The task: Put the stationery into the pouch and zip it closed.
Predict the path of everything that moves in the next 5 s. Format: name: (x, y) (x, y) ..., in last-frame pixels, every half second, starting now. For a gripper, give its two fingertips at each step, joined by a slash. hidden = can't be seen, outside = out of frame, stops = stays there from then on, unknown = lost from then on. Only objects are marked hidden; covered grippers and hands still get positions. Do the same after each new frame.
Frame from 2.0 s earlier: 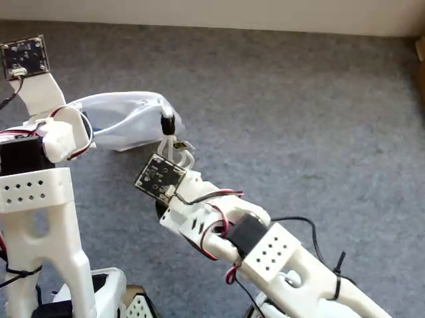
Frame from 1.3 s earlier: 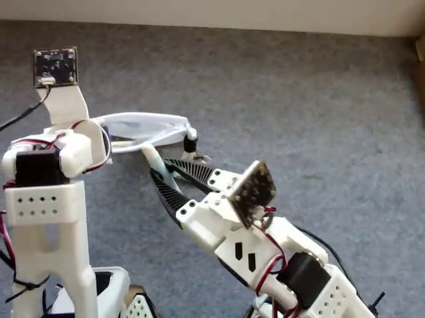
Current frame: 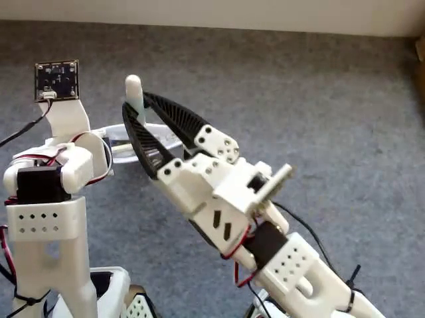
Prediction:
translucent white zipper pouch: (141, 142) (141, 140) (146, 143) (146, 145) (146, 147) (141, 145) (118, 128) (108, 123) stops
pastel blue and pink pen: (136, 106) (142, 108) (138, 152) (146, 151) (153, 151) (159, 151) hidden hidden hidden hidden hidden
left gripper: (106, 141)/(112, 142) (108, 141)/(113, 142) (110, 142)/(115, 143) (109, 142)/(115, 143) (109, 141)/(114, 143) (104, 140)/(110, 141) (81, 134)/(86, 135) (71, 134)/(76, 134) stops
right gripper: (124, 103)/(143, 92) (127, 99)/(141, 90) (123, 152)/(131, 138) (135, 162)/(150, 142) (147, 172)/(169, 145) (157, 180)/(185, 149) (161, 184)/(190, 156) (171, 164)/(201, 144) (177, 180)/(202, 160) (178, 184)/(197, 165) (180, 187)/(195, 170)

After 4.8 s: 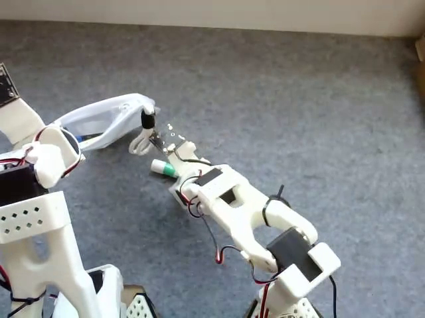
green and white glue stick: (175, 172) (175, 177) (187, 196) (190, 201) (192, 201) (193, 203) (196, 209) (206, 215) (214, 224) hidden (211, 226)
right gripper: (179, 185)/(196, 167) (181, 190)/(194, 175) (188, 207)/(201, 190) (190, 210)/(202, 194) (188, 209)/(201, 194) (186, 209)/(200, 193) (187, 209)/(203, 191) (193, 214)/(206, 197) (200, 225)/(212, 209) (199, 225)/(210, 211) (200, 225)/(210, 213)

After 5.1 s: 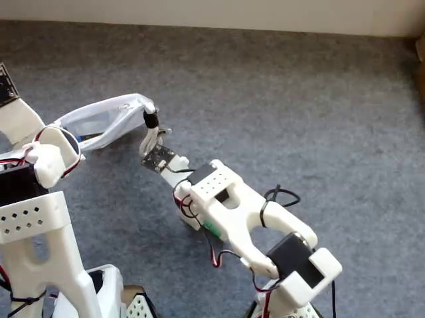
translucent white zipper pouch: (106, 123) (106, 123) (117, 127) (123, 130) stops
green and white glue stick: (211, 226) hidden hidden hidden (168, 181) (164, 170) (161, 163) (156, 142) (152, 118) (138, 106) (136, 109)
left gripper: (70, 134)/(76, 134) (70, 134)/(76, 134) (84, 132)/(89, 133) (91, 132)/(97, 133) (94, 133)/(100, 134) stops
right gripper: (201, 225)/(210, 214) (191, 235)/(202, 223) (180, 220)/(192, 209) (168, 204)/(183, 192) (156, 185)/(174, 173) (150, 171)/(170, 159) (147, 164)/(168, 152) (142, 140)/(165, 130) (137, 112)/(162, 103) (124, 99)/(147, 91) (122, 102)/(145, 95)

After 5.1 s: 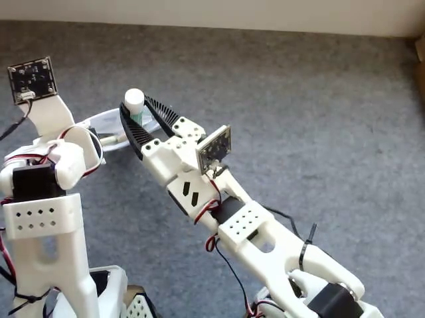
translucent white zipper pouch: (126, 129) (128, 131) (128, 132) (129, 133) (131, 135) (132, 136) (132, 136) (132, 136) (132, 136) (134, 139) (136, 141)
pastel blue and pink pen: (137, 131) (138, 133) (138, 133) (139, 134) (140, 136) (141, 137) (141, 137) (141, 137) (141, 137) (143, 140) (145, 144)
green and white glue stick: (135, 110) (124, 133) (120, 135) (120, 135) (120, 136) (121, 137) stops
left gripper: (96, 133)/(101, 134) (97, 133)/(103, 134) (97, 133)/(102, 134) (97, 133)/(102, 134) (98, 133)/(103, 134) (99, 133)/(104, 134) (99, 133)/(104, 134) (99, 133)/(104, 134) (99, 133)/(104, 134) (103, 133)/(108, 134) (106, 133)/(111, 134)
right gripper: (122, 103)/(144, 95) (127, 105)/(148, 90) (133, 110)/(156, 92) (141, 121)/(164, 103) (149, 133)/(172, 115) (157, 145)/(180, 128) (169, 152)/(191, 138) (171, 150)/(193, 137) (175, 142)/(196, 131) (177, 149)/(193, 141) (179, 157)/(190, 151)

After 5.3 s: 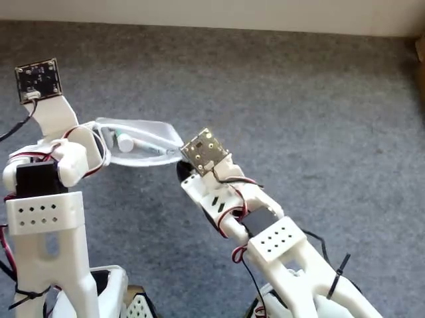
translucent white zipper pouch: (137, 142) (143, 141) (158, 142) (180, 143) (187, 137) (197, 135) (200, 138) (216, 146) (223, 158) (226, 161) (228, 152)
pastel blue and pink pen: (145, 146) (154, 149) (172, 156) (192, 167) (195, 174) (198, 180) (199, 178) (200, 174) (205, 168) (209, 163) (214, 151)
green and white glue stick: (124, 139) (135, 139) (156, 140) (178, 140) hidden hidden hidden hidden hidden (226, 150) (221, 131)
left gripper: (108, 133)/(114, 134) (123, 133)/(128, 134) (153, 137)/(158, 139) (190, 142)/(195, 145) (203, 141)/(207, 144) (215, 143)/(222, 149) (193, 127)/(218, 145) (160, 126)/(207, 140) (147, 132)/(197, 145) (141, 140)/(190, 156) (142, 146)/(188, 163)
right gripper: (180, 162)/(188, 157) (184, 187)/(192, 182) (188, 206)/(195, 200) (192, 217)/(199, 211) (195, 231)/(202, 225) (193, 239)/(200, 233) (193, 241)/(200, 234) (193, 242)/(200, 235) (193, 241)/(200, 235) (197, 228)/(205, 221) (200, 209)/(215, 199)

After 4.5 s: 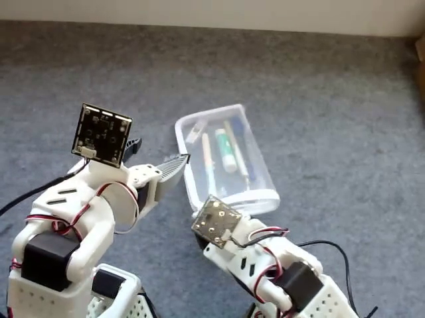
translucent white zipper pouch: (226, 161) (228, 152) (243, 148) (244, 148) (245, 148) (245, 144) (243, 142) (238, 134) (239, 131) (238, 131) (224, 141)
pastel blue and pink pen: (209, 163) (214, 151) (222, 150) (222, 150) (222, 150) (222, 148) (222, 146) hidden hidden hidden hidden
green and white glue stick: (226, 150) (221, 131) (224, 136) (224, 136) (224, 136) (226, 135) (225, 134) (224, 134) hidden hidden hidden
left gripper: (141, 140)/(190, 156) (142, 146)/(188, 163) (166, 152)/(203, 191) (191, 151)/(220, 187) (203, 150)/(226, 184) (212, 151)/(226, 170) (214, 152)/(221, 163) (217, 153)/(220, 158) (218, 152)/(221, 157) (217, 152)/(220, 156) (201, 160)/(205, 166)
right gripper: (197, 228)/(205, 221) (200, 209)/(215, 199) (220, 188)/(243, 184) (223, 186)/(246, 182) (223, 186)/(246, 182) (224, 187)/(247, 182) (224, 187)/(247, 181) (245, 164)/(264, 161) (264, 143)/(281, 139) (264, 143)/(281, 139) (268, 138)/(287, 134)

